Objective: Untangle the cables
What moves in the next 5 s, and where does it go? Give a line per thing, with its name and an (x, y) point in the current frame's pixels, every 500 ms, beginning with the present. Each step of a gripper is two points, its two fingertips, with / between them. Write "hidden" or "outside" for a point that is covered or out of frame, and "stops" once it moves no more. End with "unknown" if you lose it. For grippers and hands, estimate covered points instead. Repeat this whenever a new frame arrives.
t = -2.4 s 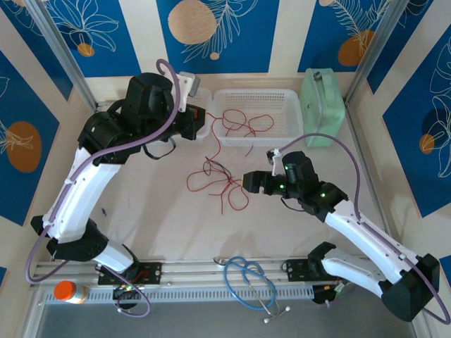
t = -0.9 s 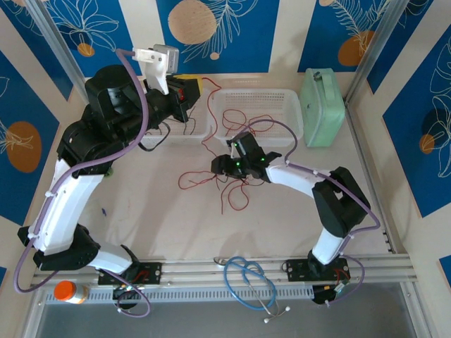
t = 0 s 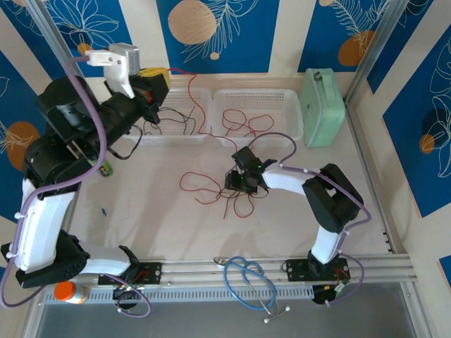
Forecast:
red cable: (204, 125) (216, 112) (227, 99) (246, 97) (259, 108) (256, 118) (254, 121) stops
robot's left gripper: (167, 71)/(167, 71) (159, 68)/(159, 68) (200, 52)/(200, 52) (240, 42)/(240, 42) (249, 55)/(249, 55) (255, 109)/(255, 109) (238, 119)/(254, 127) (226, 89)/(251, 100) (184, 114)/(212, 121) (166, 127)/(195, 131) (165, 129)/(193, 133)
robot's right gripper: (230, 185)/(241, 187) (241, 179)/(256, 180) (264, 182)/(283, 184) (274, 192)/(293, 195) (276, 197)/(294, 201) (277, 198)/(295, 203) (270, 201)/(287, 207) (245, 199)/(261, 201) (218, 209)/(231, 207) (223, 216)/(233, 214) (227, 216)/(229, 216)

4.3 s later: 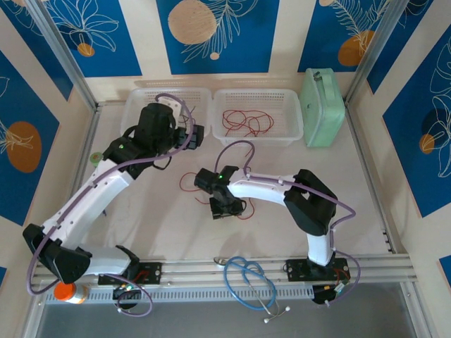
red cable: (241, 201) (240, 199) (238, 198) (238, 189) (240, 168) (241, 156) (239, 159) (238, 161) (237, 161) (236, 162) (234, 159)
robot's left gripper: (168, 123)/(197, 128) (165, 128)/(193, 133) (165, 129)/(193, 133) (168, 130)/(196, 133) (180, 140)/(203, 145) (213, 146)/(227, 152) (228, 144)/(239, 145) (234, 149)/(243, 149) (238, 149)/(244, 149) (240, 152)/(245, 152) (240, 157)/(245, 157)
robot's right gripper: (222, 215)/(234, 213) (223, 216)/(230, 215) (229, 213)/(230, 213) (237, 184)/(237, 184) (249, 149)/(250, 149) (247, 149)/(247, 149) (241, 153)/(241, 153) (238, 152)/(238, 152) (237, 152)/(238, 152) (237, 149)/(237, 149) (236, 145)/(236, 145)

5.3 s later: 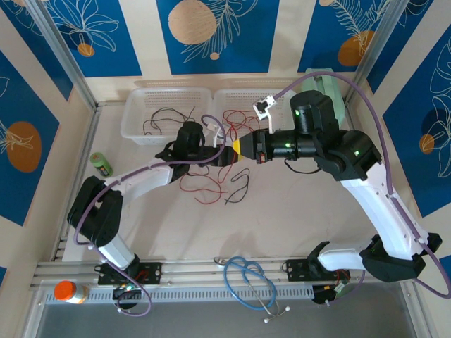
red cable: (230, 158) (230, 153) (252, 142) (252, 125) (254, 122) (255, 122) stops
robot's left gripper: (242, 157)/(243, 157) (224, 154)/(224, 154) (193, 141)/(193, 141) (200, 105)/(200, 105) (228, 88)/(228, 88) (236, 102)/(248, 103) (233, 81)/(255, 87) (207, 104)/(229, 111) (178, 171)/(197, 168) (176, 206)/(190, 200) (185, 196)/(196, 192)
robot's right gripper: (235, 145)/(235, 145) (249, 143)/(249, 143) (304, 147)/(304, 147) (309, 134)/(309, 134) (306, 107)/(307, 107) (286, 113)/(286, 113) (265, 113)/(277, 116) (263, 117)/(276, 119) (252, 166)/(265, 167) (252, 172)/(263, 173) (250, 174)/(258, 175)

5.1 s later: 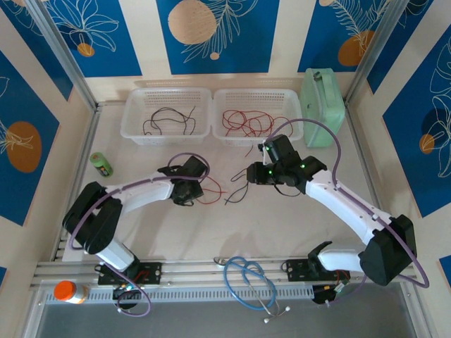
red cable: (202, 187) (202, 187) (204, 189) (207, 188) (206, 172) (205, 153) (205, 146) (210, 146) (209, 146) (211, 143) (219, 133)
robot's left gripper: (186, 197)/(196, 192) (190, 200)/(198, 197) (196, 198)/(197, 197) (194, 186)/(194, 186) (199, 151)/(199, 151) (196, 111)/(196, 111) (195, 105)/(195, 105) (198, 105)/(198, 105) (200, 103)/(200, 103) (196, 100)/(196, 100) (155, 76)/(155, 76)
robot's right gripper: (250, 175)/(258, 175) (251, 174)/(257, 174) (253, 172)/(260, 172) (253, 174)/(259, 174) (239, 186)/(245, 186) (224, 187)/(231, 183) (228, 181)/(237, 174) (228, 174)/(237, 167) (220, 181)/(228, 176) (226, 178)/(226, 178) (260, 177)/(260, 177)

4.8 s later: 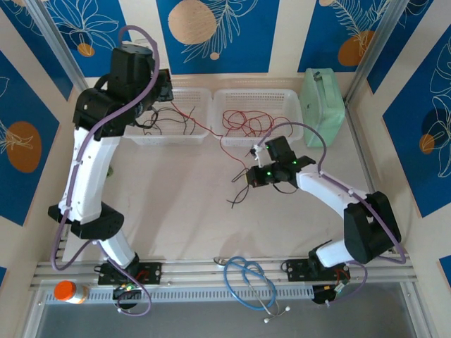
red cable: (215, 136) (227, 126) (245, 98) (262, 103) (262, 119) (263, 121) stops
robot's left gripper: (161, 78)/(161, 78) (160, 77)/(160, 77) (185, 73)/(185, 73) (232, 89)/(232, 89) (233, 108)/(240, 109) (230, 104)/(247, 106) (215, 148)/(228, 149) (222, 199)/(233, 197) (220, 203)/(229, 201) stops
robot's right gripper: (248, 179)/(248, 179) (283, 168)/(283, 168) (286, 123)/(286, 123) (278, 127)/(278, 127) (272, 127)/(279, 129) (272, 118)/(285, 121) (265, 166)/(276, 168) (266, 177)/(277, 178) (274, 175)/(285, 178) stops

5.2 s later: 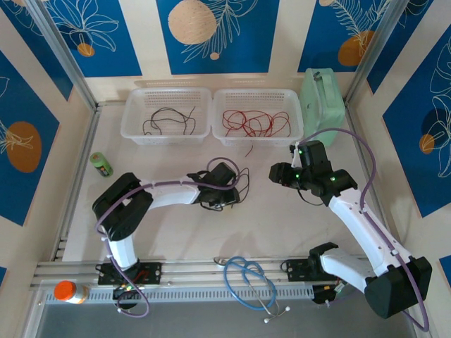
black cable: (240, 187) (243, 185) (246, 183) (247, 180) (244, 170) (230, 158) (200, 140) (176, 125) stops
robot's left gripper: (228, 202)/(236, 200) (235, 202)/(240, 201) (238, 201)/(238, 201) (246, 180)/(246, 180) (240, 163)/(240, 163) (207, 117)/(207, 117) (168, 100)/(176, 98) (146, 123)/(171, 119) (121, 172)/(146, 168) (128, 162)/(152, 162) (130, 162)/(154, 162)
robot's right gripper: (273, 173)/(283, 176) (273, 174)/(283, 176) (273, 174)/(283, 176) (274, 175)/(285, 179) (269, 182)/(278, 187) (260, 184)/(271, 188) (268, 192)/(281, 196) (291, 171)/(310, 176) (289, 171)/(307, 172) (283, 162)/(302, 159) (283, 158)/(304, 155)

